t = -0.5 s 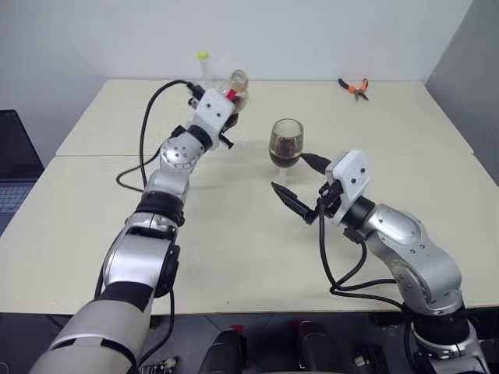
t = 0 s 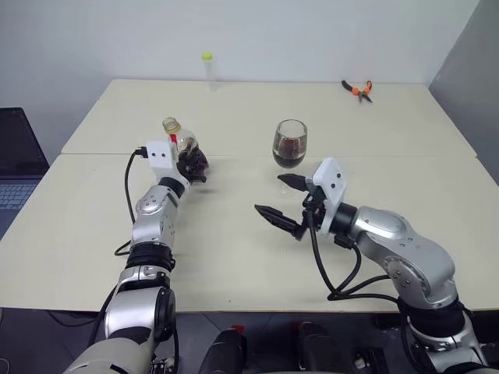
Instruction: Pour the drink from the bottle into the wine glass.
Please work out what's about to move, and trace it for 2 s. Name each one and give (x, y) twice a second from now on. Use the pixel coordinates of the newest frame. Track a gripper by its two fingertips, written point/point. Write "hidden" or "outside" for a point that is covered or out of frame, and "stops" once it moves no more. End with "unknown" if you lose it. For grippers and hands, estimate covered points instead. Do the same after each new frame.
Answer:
left gripper: (175, 147)/(196, 148) (173, 152)/(195, 153) (169, 153)/(196, 152) (162, 169)/(196, 170) (160, 182)/(194, 184)
right gripper: (254, 205)/(277, 177) (242, 203)/(265, 174) (243, 203)/(266, 175) (287, 194)/(315, 179) (333, 185)/(366, 183)

